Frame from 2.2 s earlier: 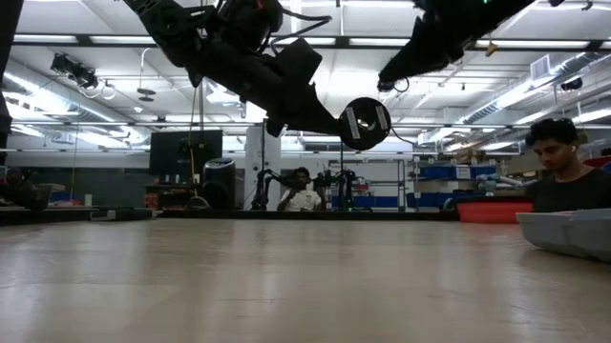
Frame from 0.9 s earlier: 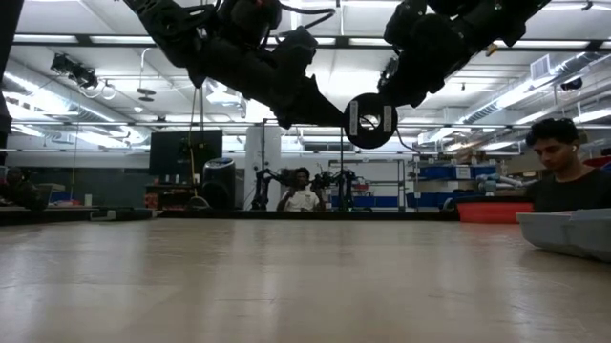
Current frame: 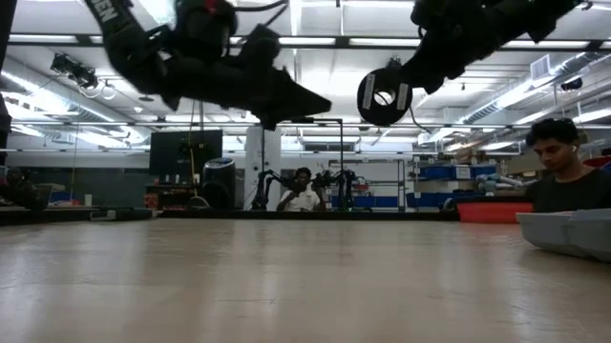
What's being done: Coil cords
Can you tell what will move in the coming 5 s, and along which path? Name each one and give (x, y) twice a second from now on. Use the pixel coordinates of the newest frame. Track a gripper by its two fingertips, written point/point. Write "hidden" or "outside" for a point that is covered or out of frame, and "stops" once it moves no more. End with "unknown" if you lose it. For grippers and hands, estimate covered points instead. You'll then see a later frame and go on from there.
black spool of red wire: (385, 97) (365, 100) (351, 99) (344, 93) (342, 90) (342, 88) (341, 88) (341, 90) (344, 113) (353, 155) (357, 164)
robot's left gripper: (333, 106)/(333, 105) (322, 128)/(322, 126) (345, 139)/(345, 137) (348, 136)/(351, 129) (350, 136)/(352, 133) (352, 132)/(353, 128) (352, 125)/(354, 121) (356, 132)/(357, 132) (338, 147)/(338, 147) (332, 152)/(332, 152) (331, 153)/(331, 153)
robot's right gripper: (385, 86)/(385, 86) (375, 92)/(375, 92) (360, 93)/(360, 93) (356, 87)/(356, 87) (355, 81)/(355, 81) (354, 83)/(354, 83) (354, 84)/(354, 84) (354, 84)/(354, 84) (353, 99)/(353, 99) (361, 144)/(360, 144) (361, 145)/(361, 145)

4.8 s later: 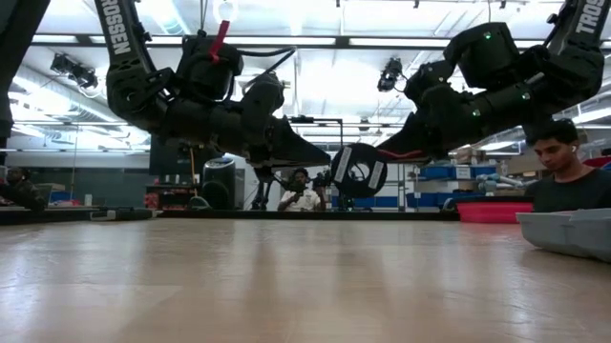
black spool of red wire: (359, 171) (354, 154) (353, 145) (369, 168) (384, 192) (390, 202) (391, 204) (392, 204) (393, 204) stops
robot's left gripper: (330, 159)/(330, 159) (335, 135)/(335, 135) (315, 159)/(315, 159) (325, 133)/(325, 133) (326, 137)/(325, 136) (325, 137)/(325, 137) (325, 137)/(325, 137) (324, 143)/(324, 142) stops
robot's right gripper: (366, 159)/(366, 159) (356, 122)/(356, 122) (360, 132)/(360, 132) (375, 155)/(375, 155) (386, 179)/(386, 179) (389, 185)/(388, 186) (389, 186)/(388, 186) (388, 183)/(387, 184) stops

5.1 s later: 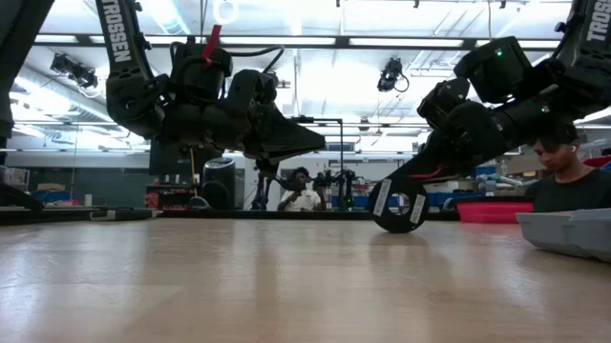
black spool of red wire: (398, 204) (401, 204) (409, 204) (423, 204) (437, 204) (451, 204) stops
robot's left gripper: (325, 143)/(324, 140) (325, 143)/(324, 140) (325, 143)/(325, 140) (325, 143)/(325, 140) (325, 143)/(325, 140) (325, 142)/(325, 139) (315, 109)/(314, 106) (283, 127)/(282, 125) (263, 138)/(262, 136) (238, 119)/(237, 117) (201, 96)/(199, 92)
robot's right gripper: (389, 180)/(387, 183) (386, 176)/(385, 178) (393, 160)/(392, 163) (404, 168)/(402, 170) (400, 159)/(398, 161) (392, 139)/(390, 142) (420, 77)/(417, 81) (462, 88)/(457, 92) (477, 97)/(472, 101) (469, 79)/(464, 84) (468, 78)/(463, 82)

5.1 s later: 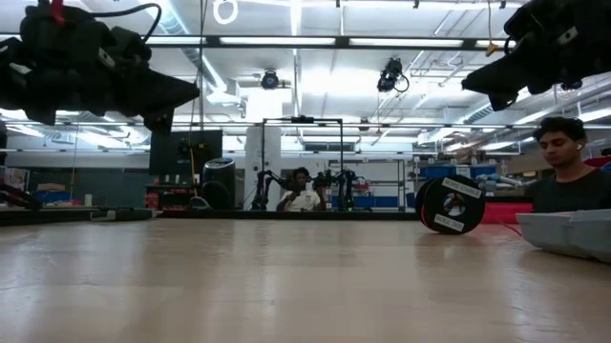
robot's left gripper: (200, 92)/(197, 88) (195, 84)/(192, 80) (194, 84)/(192, 80) (179, 53)/(175, 48) (159, 98)/(156, 94) (154, 75)/(150, 70) (154, 73)/(150, 68) stops
robot's right gripper: (468, 79)/(463, 83) (467, 105)/(462, 109) (466, 101)/(461, 105) (467, 103)/(462, 107) (471, 110)/(466, 114) (474, 138)/(470, 141) (463, 149)/(462, 150) stops

